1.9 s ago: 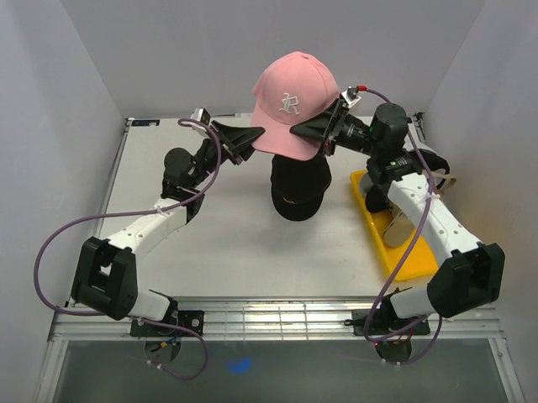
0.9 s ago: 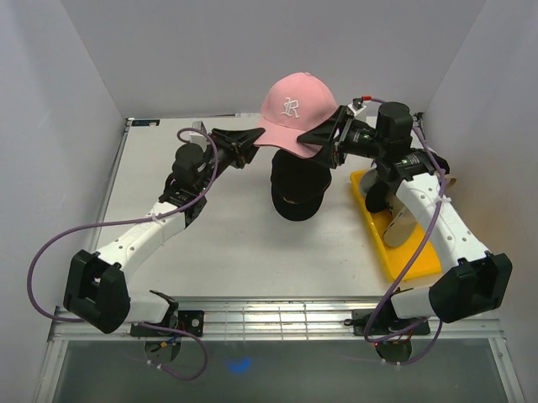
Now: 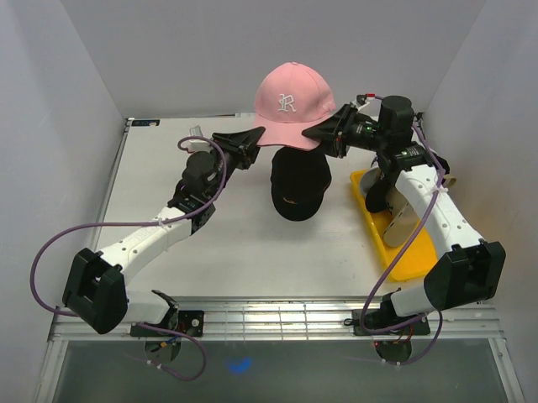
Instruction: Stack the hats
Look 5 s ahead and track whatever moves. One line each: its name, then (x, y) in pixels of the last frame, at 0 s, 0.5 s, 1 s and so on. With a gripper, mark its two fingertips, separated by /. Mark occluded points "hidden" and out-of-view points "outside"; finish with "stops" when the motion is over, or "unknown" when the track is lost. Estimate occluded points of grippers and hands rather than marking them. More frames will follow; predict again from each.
pink baseball cap: (293, 106) (296, 123) (299, 140) (302, 151) (301, 161) (300, 169) (299, 178) (300, 182) (301, 184) (300, 185) (305, 186)
robot's left gripper: (265, 133)/(264, 129) (267, 150)/(267, 146) (273, 166)/(273, 162) (275, 176)/(276, 172) (274, 186)/(276, 182) (274, 192)/(275, 188) (273, 205)/(275, 201) (276, 210)/(278, 207) (275, 213)/(277, 209) (275, 214)/(277, 211) (267, 221)/(272, 211)
robot's right gripper: (302, 133)/(303, 140) (305, 147)/(305, 150) (310, 165)/(311, 168) (312, 178)/(313, 180) (312, 189)/(313, 191) (312, 197)/(313, 199) (313, 209)/(314, 210) (316, 213)/(317, 215) (316, 216)/(317, 217) (315, 216)/(317, 218) (316, 217)/(322, 221)

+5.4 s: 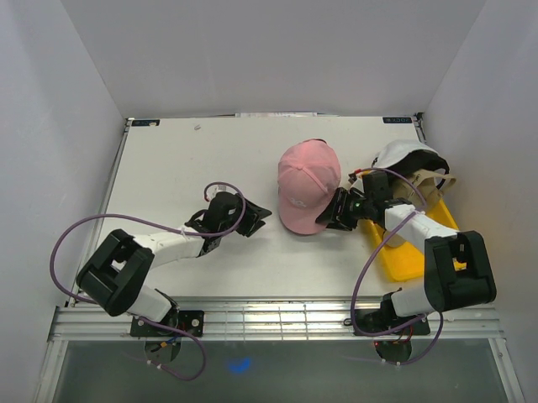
pink baseball cap: (308, 186) (306, 183) (299, 180) (292, 177) stops
black cap with gold logo: (307, 182) (306, 180) (300, 177) (293, 175) stops
tan baseball cap: (414, 204) (414, 204) (414, 204) (414, 204) (414, 204) (414, 204) (414, 204) (414, 204) (417, 201) (426, 185) (416, 130)
robot's left gripper: (264, 221)/(270, 212) (262, 215)/(267, 206) (258, 215)/(264, 206) (256, 213)/(262, 204) (256, 202)/(263, 193) (254, 195)/(262, 187) (255, 196)/(263, 189) (253, 197)/(262, 191) (251, 198)/(259, 191) (251, 200)/(259, 193) (254, 189)/(265, 180)
robot's right gripper: (317, 220)/(325, 225) (315, 223)/(325, 228) (307, 220)/(319, 225) (302, 220)/(315, 224) (312, 215)/(327, 219) (377, 202)/(395, 211) (401, 203)/(418, 214) (393, 215)/(397, 217) (406, 216)/(406, 216) (417, 200)/(417, 200) (401, 152)/(401, 152)

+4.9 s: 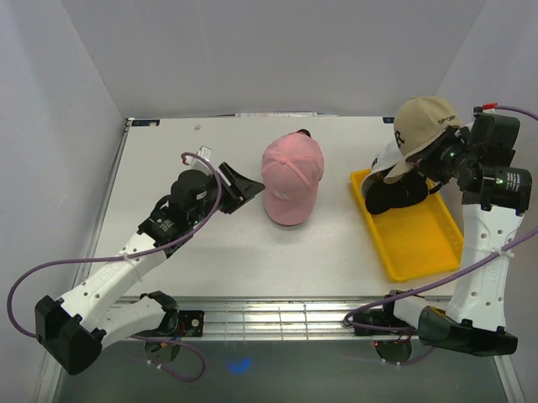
tan baseball cap: (424, 136) (368, 110) (314, 87) (282, 77) (284, 79) (288, 97) (290, 123) (289, 142) (288, 153) (288, 163) (288, 170)
robot's left gripper: (253, 193)/(263, 185) (255, 153)/(263, 143) (246, 132)/(246, 119) (250, 126)/(247, 112) (254, 121)/(253, 114) (255, 115)/(255, 115) (259, 150)/(259, 150) (259, 165)/(259, 165) (260, 177)/(260, 177) (260, 187)/(260, 187) (261, 196)/(261, 196)
robot's right gripper: (408, 159)/(408, 159) (324, 106)/(324, 106) (298, 95)/(298, 95) (293, 108)/(293, 108) (294, 115)/(294, 115) (300, 128)/(300, 128) (300, 157)/(300, 157) (300, 171)/(300, 171) (300, 182)/(300, 182) (300, 193)/(300, 193) (301, 200)/(301, 200)

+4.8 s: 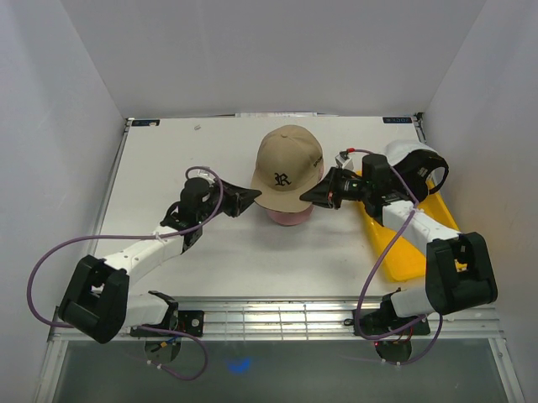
tan baseball cap: (288, 168) (288, 174) (288, 176) (288, 178) (288, 179) (289, 184) stops
robot's left gripper: (260, 193)/(260, 193) (261, 201)/(261, 201) (262, 204)/(262, 204) (262, 207)/(262, 207) (262, 208)/(262, 208) (258, 222)/(262, 212) (256, 224)/(261, 213) (252, 219)/(257, 209) (251, 195)/(258, 186) (262, 170)/(272, 162) (266, 169)/(277, 162)
robot's right gripper: (300, 198)/(300, 198) (301, 205)/(301, 205) (301, 208)/(301, 208) (301, 211)/(301, 211) (302, 212)/(302, 212) (302, 214)/(305, 217) (304, 220)/(314, 226) (315, 202)/(327, 205) (307, 149)/(325, 153) (304, 140)/(315, 142) (305, 144)/(309, 144)

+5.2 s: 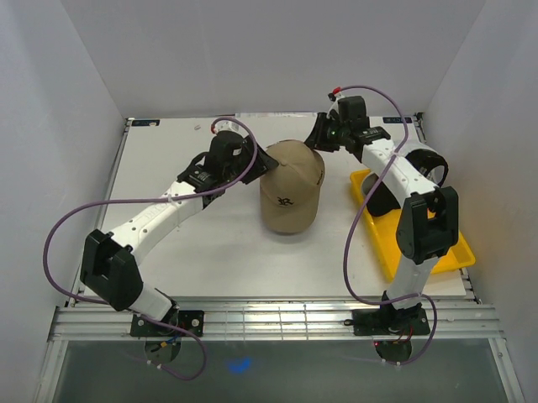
black cap with white NY logo: (403, 181) (403, 181) (403, 181) (403, 181) (403, 181) (403, 181) (404, 186) (415, 193) (430, 187) (406, 127) (346, 80)
robot's left gripper: (266, 170)/(276, 163) (262, 171)/(273, 165) (259, 169)/(270, 162) (251, 162)/(262, 156) (244, 161)/(255, 155) (240, 165)/(252, 160) (240, 167)/(252, 161) (240, 171)/(252, 165) (241, 173)/(252, 167) (245, 172)/(258, 165) (260, 142)/(271, 133)
robot's right gripper: (304, 146)/(308, 147) (299, 148)/(308, 150) (296, 137)/(314, 139) (345, 141)/(363, 146) (388, 178)/(402, 185) (388, 179)/(401, 188) (384, 182)/(395, 190) (393, 196)/(393, 196) (420, 199)/(420, 199) (416, 131)/(416, 131) (340, 104)/(340, 104)

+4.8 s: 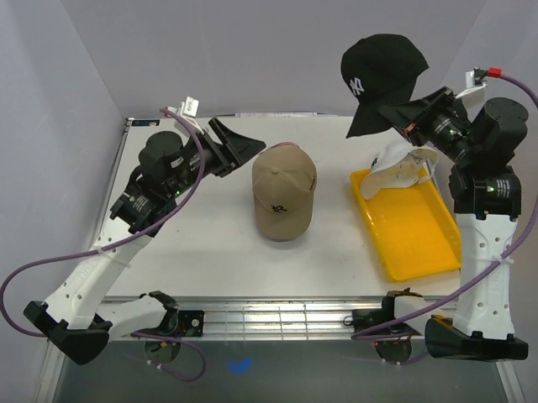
black cap with white NY logo: (382, 82) (313, 81) (292, 87) (288, 87) (282, 94) (280, 94) (288, 97) (289, 118) (285, 134) (283, 147) (281, 155)
robot's left gripper: (252, 150)/(264, 143) (259, 145)/(267, 130) (260, 132)/(262, 116) (258, 134)/(261, 118) (260, 134)/(262, 117) (256, 117)/(256, 113) (261, 109)/(261, 108) (260, 131)/(260, 130) (258, 153)/(258, 152) (257, 165)/(257, 165) (254, 173)/(255, 173)
robot's right gripper: (379, 107)/(379, 107) (322, 93)/(322, 93) (308, 105)/(308, 105) (307, 106)/(307, 106) (300, 116)/(300, 116) (302, 116)/(302, 116) (303, 121)/(301, 127) (300, 139)/(300, 143) (296, 155)/(297, 157) (295, 169)/(296, 171) (294, 177)/(295, 179)

